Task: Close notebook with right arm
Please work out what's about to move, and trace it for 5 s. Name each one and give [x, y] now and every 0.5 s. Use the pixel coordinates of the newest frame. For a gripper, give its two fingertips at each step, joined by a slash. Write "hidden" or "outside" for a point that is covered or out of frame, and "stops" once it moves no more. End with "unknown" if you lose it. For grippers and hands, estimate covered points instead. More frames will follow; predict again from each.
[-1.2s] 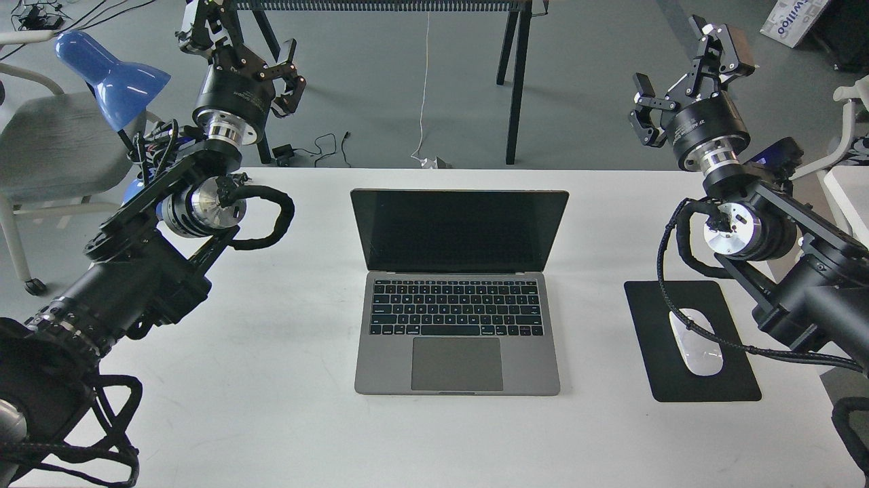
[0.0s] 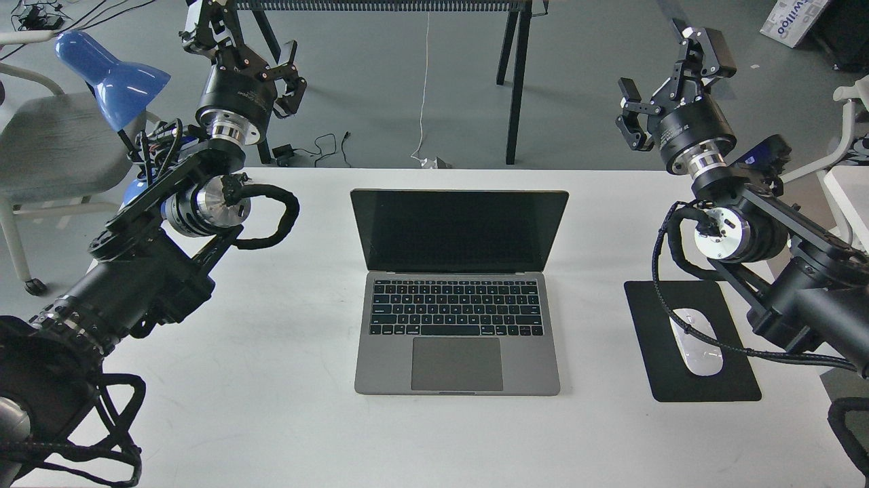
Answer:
gray laptop: [458, 290] [458, 290] [458, 290] [458, 294] [458, 304] [457, 315] [457, 325] stops
robot's right gripper: [673, 21]/[624, 76] [582, 54]/[562, 108] [541, 62]/[527, 115] [500, 91]/[492, 143] [507, 108]/[497, 160] [536, 155]/[524, 206] [514, 213]/[504, 262] [500, 262]/[491, 311] [509, 293]/[500, 342] [508, 289]/[498, 338] [536, 116]/[519, 169]

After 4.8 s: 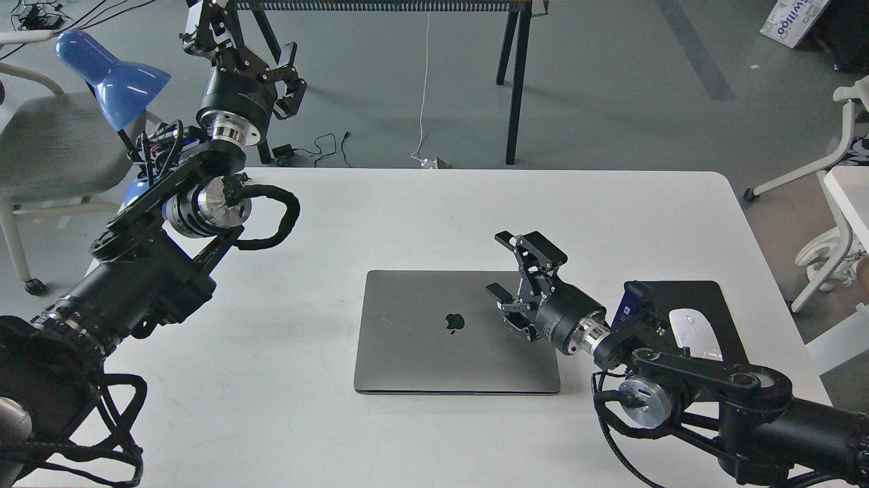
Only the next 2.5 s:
robot's right gripper: [497, 234]/[487, 283] [606, 37]/[580, 94] outside/[625, 45] outside/[627, 47] outside/[604, 37] outside/[608, 44]

